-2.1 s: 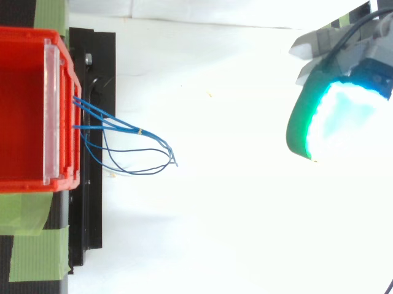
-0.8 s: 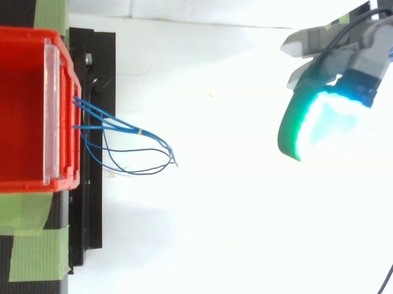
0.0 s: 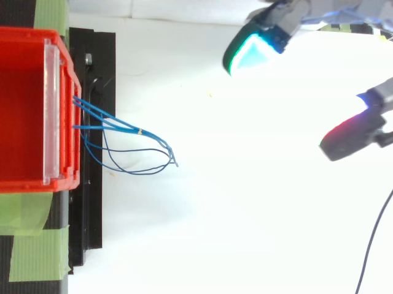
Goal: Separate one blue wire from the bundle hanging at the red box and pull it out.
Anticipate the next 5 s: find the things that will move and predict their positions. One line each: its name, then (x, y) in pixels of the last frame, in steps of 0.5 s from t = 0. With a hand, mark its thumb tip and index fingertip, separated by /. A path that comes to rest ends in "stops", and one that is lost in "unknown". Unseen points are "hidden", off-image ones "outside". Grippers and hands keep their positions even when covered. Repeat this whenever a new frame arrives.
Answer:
five-fingered robot hand: (321, 140)/(238, 73) (256, 150)/(191, 90) (209, 163)/(153, 106) (187, 183)/(130, 120) (171, 189)/(115, 128) (160, 186)/(108, 133) (151, 184)/(111, 138) (149, 182)/(118, 142) (145, 176)/(122, 142) (138, 167)/(119, 135) (135, 162)/(121, 136)

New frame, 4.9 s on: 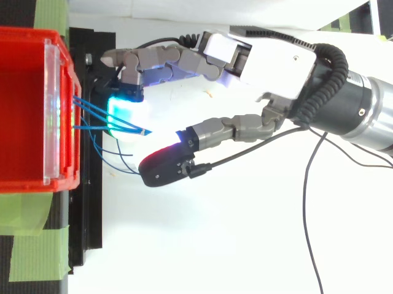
blue wire bundle: (131, 138) (132, 138) (131, 138) (131, 138) (131, 138) (131, 139) (131, 139) (132, 140) (132, 143) (133, 146) (139, 147)
five-fingered robot hand: (136, 163)/(120, 136) (133, 156)/(122, 137) (131, 152)/(122, 137) (132, 154)/(123, 137) (130, 135)/(121, 137) (128, 132)/(121, 138) (130, 143)/(121, 138) (130, 148)/(122, 140) (132, 153)/(124, 144) (134, 158)/(128, 149) (142, 162)/(135, 154)

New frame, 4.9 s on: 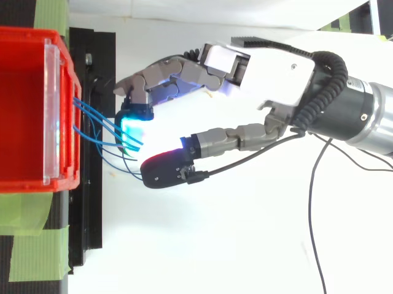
blue wire bundle: (136, 146) (150, 148) (170, 134) (177, 137) (175, 143) (172, 149) (173, 149) (173, 149) (175, 144) (178, 140) (183, 137)
five-fingered robot hand: (139, 162)/(133, 154) (152, 160)/(145, 156) (172, 131)/(164, 134) (181, 129)/(171, 142) (181, 143)/(170, 156) (180, 159)/(167, 170) (179, 160)/(165, 170) (178, 160)/(163, 170) (178, 159)/(164, 169) (178, 158)/(165, 169) (180, 157)/(169, 169)

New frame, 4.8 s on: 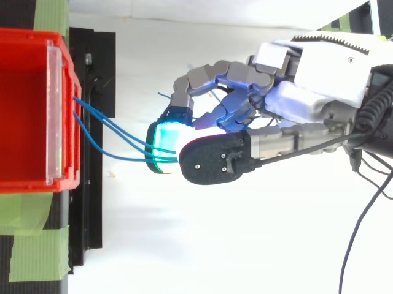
blue wire bundle: (181, 137) (187, 135) (195, 132) (212, 124) (211, 117) (209, 125) (207, 132) stops
five-fingered robot hand: (178, 157)/(166, 169) (182, 158)/(174, 168) (191, 158)/(186, 164) (222, 153)/(217, 146) (218, 147)/(208, 134) (218, 155)/(206, 146) (221, 162)/(206, 157) (223, 165)/(205, 157) (228, 181)/(205, 156) (227, 184)/(205, 156) (224, 182)/(205, 156)

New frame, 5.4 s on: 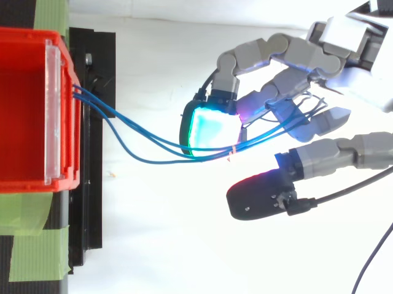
five-fingered robot hand: (225, 189)/(204, 156) (230, 192)/(204, 155) (226, 186)/(204, 155) (224, 180)/(204, 157) (221, 173)/(204, 157) (221, 176)/(203, 157) (221, 178)/(202, 157) (224, 182)/(204, 158) (227, 186)/(206, 159) (226, 185)/(207, 160) (223, 186)/(205, 161)

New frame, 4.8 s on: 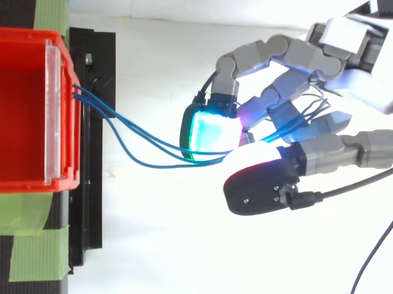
five-fingered robot hand: (222, 181)/(206, 160) (224, 194)/(204, 162) (230, 196)/(205, 162) (222, 176)/(205, 162) (222, 180)/(207, 162) (224, 186)/(206, 161) (226, 192)/(205, 161) (224, 187)/(206, 161) (230, 195)/(209, 162) (229, 193)/(209, 162) (228, 183)/(209, 162)

